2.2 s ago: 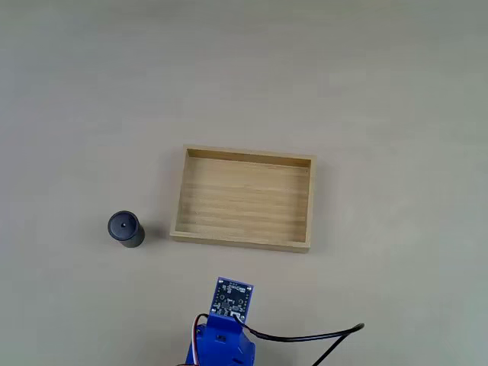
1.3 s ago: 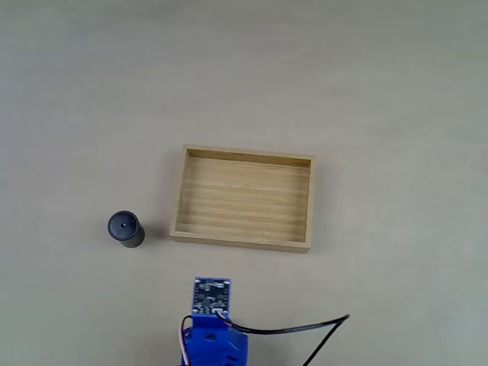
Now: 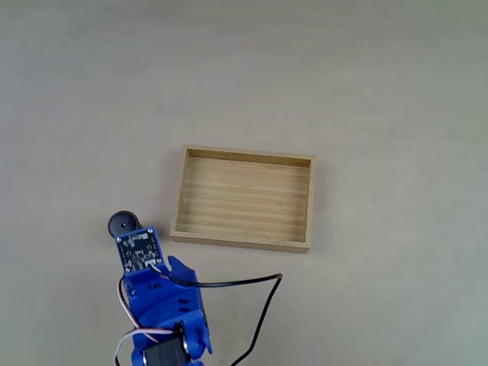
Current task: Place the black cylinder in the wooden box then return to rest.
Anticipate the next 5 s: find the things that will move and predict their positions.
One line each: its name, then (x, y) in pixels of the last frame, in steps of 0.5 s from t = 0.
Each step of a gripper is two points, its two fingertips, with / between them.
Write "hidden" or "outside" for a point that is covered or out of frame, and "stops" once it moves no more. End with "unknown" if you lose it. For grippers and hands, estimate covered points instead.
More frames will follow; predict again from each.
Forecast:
black cylinder: (126, 229) (126, 229) hidden hidden hidden hidden hidden hidden (123, 226) (159, 214) (208, 195)
blue robot gripper: (143, 267)/(170, 257) (133, 242)/(163, 233) (123, 234)/(152, 224) (117, 237)/(146, 224) (116, 235)/(145, 222) (115, 236)/(143, 222) (114, 235)/(141, 222) (114, 234)/(138, 224) (111, 229)/(137, 218) (145, 210)/(174, 201) (193, 188)/(224, 184)

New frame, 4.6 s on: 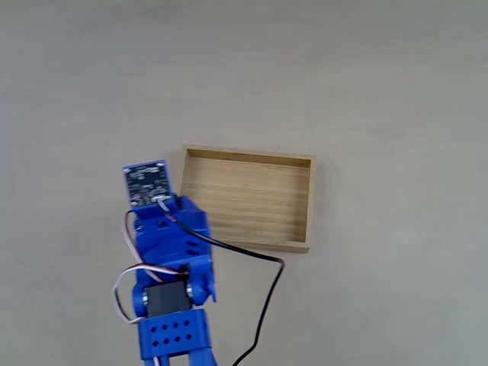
black cylinder: (168, 210) (218, 191) hidden hidden hidden hidden hidden hidden hidden hidden hidden
blue robot gripper: (153, 206)/(183, 197) (203, 184)/(234, 180) (219, 180)/(249, 180) (225, 182)/(254, 183) (226, 188)/(255, 190) (228, 194)/(256, 195) (232, 196)/(260, 197) (232, 197)/(260, 199) (233, 198)/(264, 199) (235, 198)/(271, 197) (230, 200)/(266, 198)

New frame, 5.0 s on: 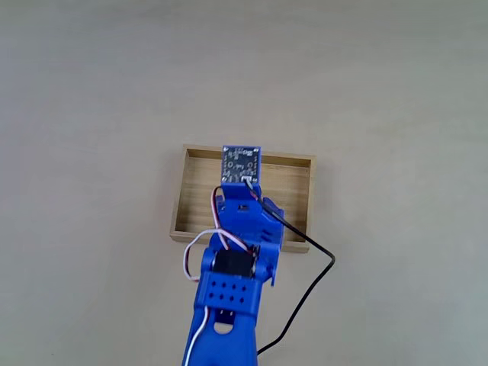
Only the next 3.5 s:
blue robot gripper: (230, 200)/(266, 198) (225, 226)/(254, 224) (223, 267)/(246, 262) (227, 294)/(243, 290) (226, 306)/(237, 304) (224, 319)/(231, 319) (225, 322)/(231, 323) (226, 323)/(232, 324)

